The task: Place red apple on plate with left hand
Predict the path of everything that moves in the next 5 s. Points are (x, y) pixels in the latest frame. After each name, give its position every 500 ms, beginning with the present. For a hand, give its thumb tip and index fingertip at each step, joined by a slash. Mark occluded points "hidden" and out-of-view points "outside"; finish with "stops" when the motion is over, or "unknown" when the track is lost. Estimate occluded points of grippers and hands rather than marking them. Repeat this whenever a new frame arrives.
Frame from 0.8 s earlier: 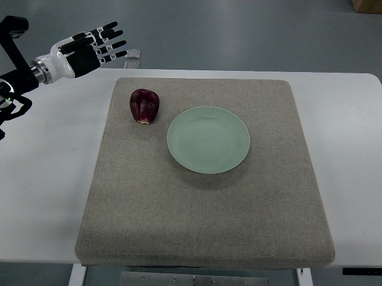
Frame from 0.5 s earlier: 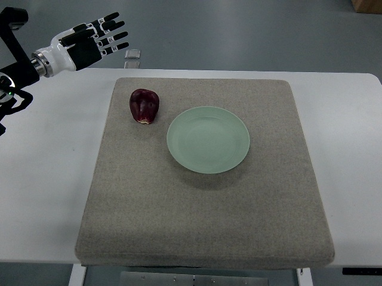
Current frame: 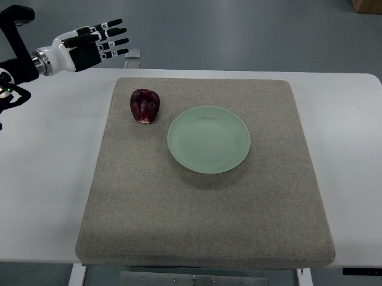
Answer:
dark red apple: (144, 106) (144, 106) (144, 106) (144, 106) (144, 106) (144, 106) (144, 106) (143, 107) (142, 105) (148, 101) (181, 114)
black and white robot hand: (119, 31)/(122, 21) (126, 63)/(137, 41) (133, 95)/(152, 61) (138, 114)/(161, 76) (140, 125)/(165, 89) (145, 129)/(171, 95) (145, 127)/(171, 97) (144, 128)/(167, 103) (144, 125)/(161, 106) (151, 120)/(163, 105) (182, 134)/(198, 119)

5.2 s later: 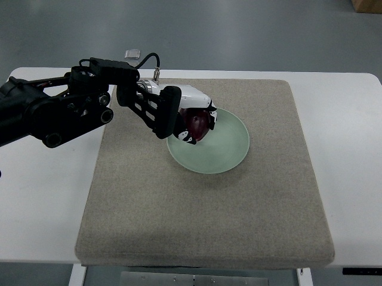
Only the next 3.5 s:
dark red apple: (195, 123) (198, 133) stops
black and white robot hand: (195, 143)/(213, 129) (199, 153)/(223, 134) (197, 135)/(228, 102) (176, 98)/(197, 55) (145, 56)/(151, 16) (117, 33)/(119, 11) (100, 28)/(100, 18) (97, 32)/(98, 22)

